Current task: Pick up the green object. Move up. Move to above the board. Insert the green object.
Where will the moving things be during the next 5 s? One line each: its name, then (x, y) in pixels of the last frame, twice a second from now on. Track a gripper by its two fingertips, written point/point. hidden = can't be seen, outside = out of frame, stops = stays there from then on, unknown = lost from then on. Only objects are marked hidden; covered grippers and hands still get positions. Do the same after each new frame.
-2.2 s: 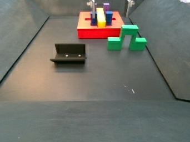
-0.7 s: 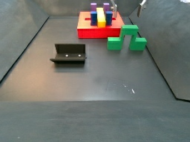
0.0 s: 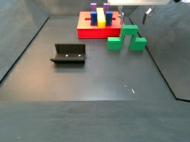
gripper: (121, 24)/(142, 24) (122, 25)/(143, 25) (121, 25)/(142, 25) (119, 25)/(140, 26) (118, 27)/(138, 28) (117, 30)/(137, 31) (117, 33)/(136, 33) (118, 35)/(137, 35) (123, 35)/(132, 35) (123, 34)/(132, 34) (121, 34)/(130, 34)

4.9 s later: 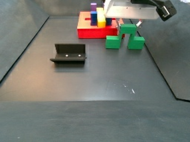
green arch-shaped block: (126, 38) (127, 30) hidden hidden hidden hidden (100, 0) (99, 1) (97, 4) (98, 5) (100, 6)
gripper: (121, 34)/(130, 34) (121, 28)/(130, 29) outside outside outside outside outside outside outside outside outside

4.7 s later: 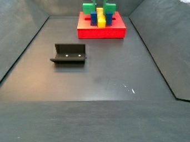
green arch-shaped block: (99, 6) (100, 6) (100, 6) (100, 8) (101, 10) (101, 11) (101, 12) (101, 12) (101, 12) (101, 12) (100, 13)
gripper: outside outside (95, 0)/(103, 1) (96, 2)/(103, 2) (96, 4)/(104, 4) (97, 5)/(104, 5) (97, 6)/(104, 6) (97, 6)/(104, 6) (97, 6)/(104, 6) (97, 6)/(104, 6) (96, 7)/(103, 7)

